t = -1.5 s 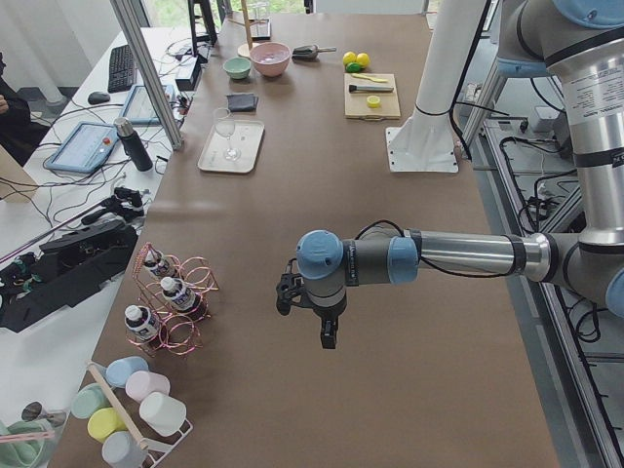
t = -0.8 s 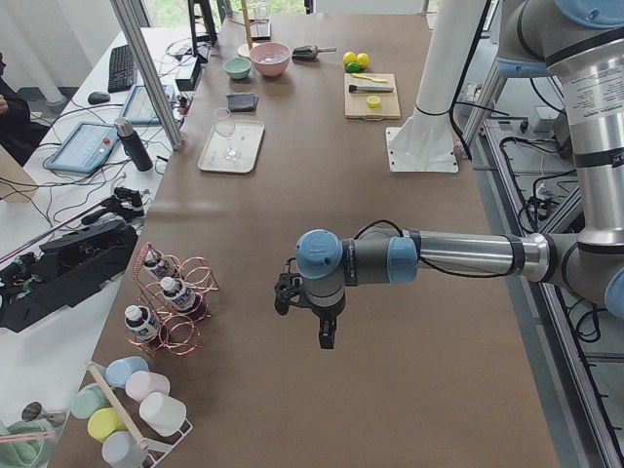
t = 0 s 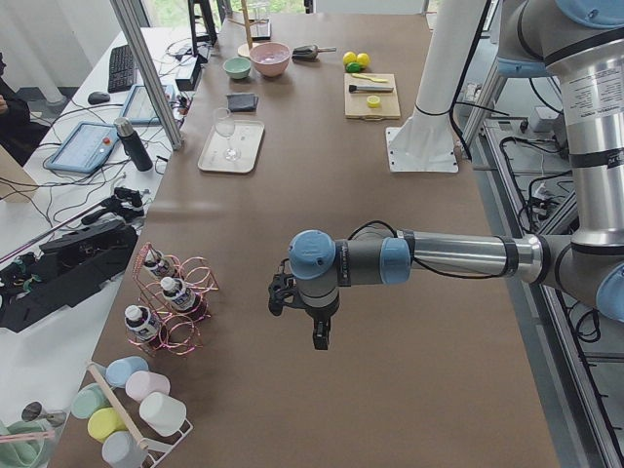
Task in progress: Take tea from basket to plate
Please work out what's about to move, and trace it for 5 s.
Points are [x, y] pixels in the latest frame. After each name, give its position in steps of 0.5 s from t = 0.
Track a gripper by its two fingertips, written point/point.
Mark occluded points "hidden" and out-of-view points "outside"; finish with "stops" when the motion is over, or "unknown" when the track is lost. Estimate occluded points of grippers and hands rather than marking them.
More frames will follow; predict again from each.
copper wire basket: [174, 302] [174, 302] [174, 302] [174, 302] [174, 302] [174, 302] [174, 302] [174, 302] [174, 302] [176, 296] [200, 258]
tea bottle with white cap: [162, 268] [162, 268] [162, 268] [162, 268] [162, 268] [162, 268] [162, 268] [162, 268] [162, 268] [165, 262] [189, 225]
tea bottle with white cap: [184, 298] [184, 298] [184, 298] [184, 298] [184, 298] [184, 298] [184, 298] [184, 298] [184, 298] [187, 291] [212, 250]
tea bottle with white cap: [146, 327] [146, 327] [146, 327] [146, 327] [146, 327] [146, 327] [146, 327] [146, 327] [146, 327] [144, 318] [170, 277]
robot's left gripper: [324, 343]/[328, 307] [310, 338]/[306, 303] [280, 327]/[253, 300] [237, 308]/[203, 289] [199, 291]/[162, 277] [169, 282]/[128, 272] [158, 270]/[117, 261] [159, 267]/[121, 258] [155, 268]/[129, 262] [140, 258]/[130, 255] [168, 214]/[158, 211]
robot's right gripper: [308, 14]/[310, 6] [308, 14]/[310, 6] [304, 15]/[305, 8] [302, 30]/[295, 26] [304, 33]/[290, 30] [297, 36]/[282, 32] [300, 53]/[283, 49] [308, 72]/[288, 69] [312, 83]/[290, 79] [316, 87]/[294, 84] [317, 85]/[294, 83]

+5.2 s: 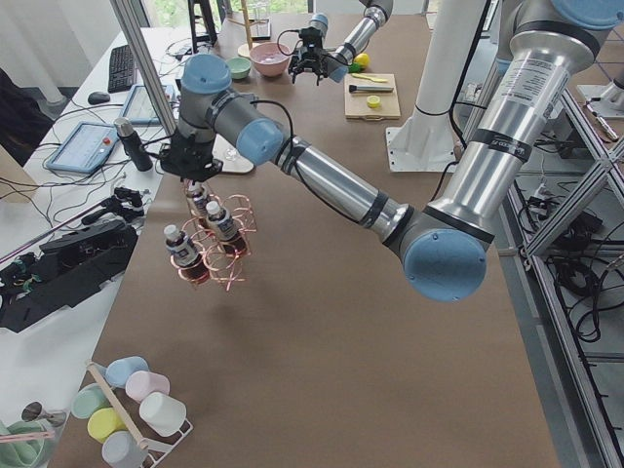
copper wire basket: [214, 238] [259, 166] [285, 138] [300, 136] [313, 134] stops
tea bottle with white cap: [203, 205] [248, 141] [273, 117] [287, 117] [299, 116] [299, 116] [299, 116] [299, 116] [299, 116] [298, 111] [296, 105]
tea bottle with white cap: [226, 228] [270, 162] [295, 135] [310, 132] [323, 129] stops
tea bottle with white cap: [186, 254] [237, 183] [268, 153] [286, 149] [301, 145] stops
robot's left gripper: [193, 183]/[184, 180] [254, 115]/[247, 113] [292, 83]/[285, 82] [310, 85]/[304, 84] [315, 89]/[309, 88] stops
robot's right gripper: [317, 85]/[294, 83] [317, 85]/[295, 83] [317, 85]/[295, 82] [317, 84]/[295, 82] [317, 84]/[295, 82] [315, 85]/[293, 82] [305, 88]/[283, 84] [304, 95]/[283, 90] [307, 99]/[286, 95] [302, 102]/[291, 99] [299, 96]/[291, 94]

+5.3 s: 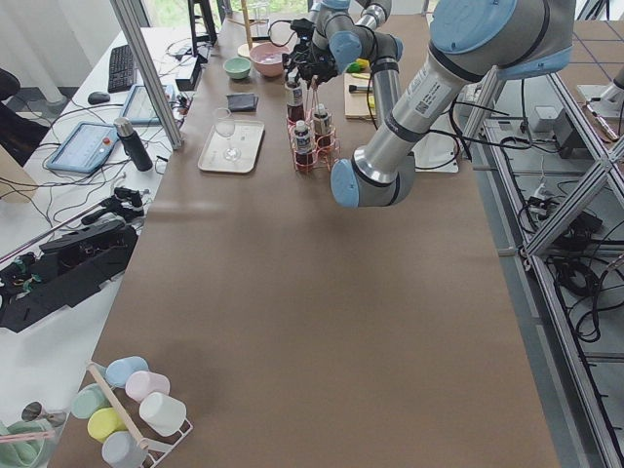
copper wire basket: [314, 134] [309, 128] [303, 122] [278, 153] [247, 193] [203, 248] [181, 279] [181, 286] [181, 292] stops
tea bottle with white cap: [294, 100] [278, 83] [261, 66] [252, 73] [246, 86] [242, 102] [240, 111] stops
tea bottle with white cap: [323, 129] [318, 124] [313, 120] [287, 151] [256, 190] [214, 243] [193, 273] [192, 282] [191, 290] stops
tea bottle with white cap: [303, 145] [296, 143] [289, 140] [259, 173] [224, 215] [178, 272] [154, 304] [151, 311] [148, 317] stops
robot's left gripper: [314, 91]/[308, 90] [313, 91]/[307, 90] [302, 86]/[296, 85] [279, 101]/[272, 100] [229, 155]/[221, 153] [171, 223]/[162, 221] [143, 257]/[124, 254] [152, 266]/[112, 256] [198, 280]/[165, 259] [273, 312]/[254, 280] [306, 339]/[295, 305]
robot's right gripper: [295, 82]/[287, 81] [283, 53]/[275, 51] [258, 40]/[250, 37] [235, 47]/[229, 43] [225, 66]/[220, 62] [232, 87]/[227, 83] [238, 96]/[234, 92] [239, 96]/[234, 92] [245, 93]/[234, 84] [244, 81]/[229, 72] [252, 74]/[238, 69]

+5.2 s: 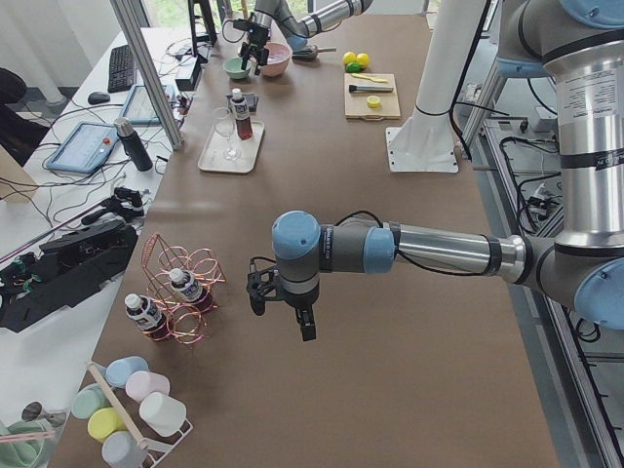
robot's left gripper: [307, 336]/[300, 302] [312, 332]/[316, 297] [321, 341]/[325, 306] [322, 348]/[324, 312] stops
robot's right gripper: [257, 76]/[244, 71] [267, 71]/[260, 67] [274, 44]/[274, 39] [283, 36]/[288, 30] [302, 34]/[307, 26] [319, 24]/[320, 16] [323, 19]/[320, 10] stops

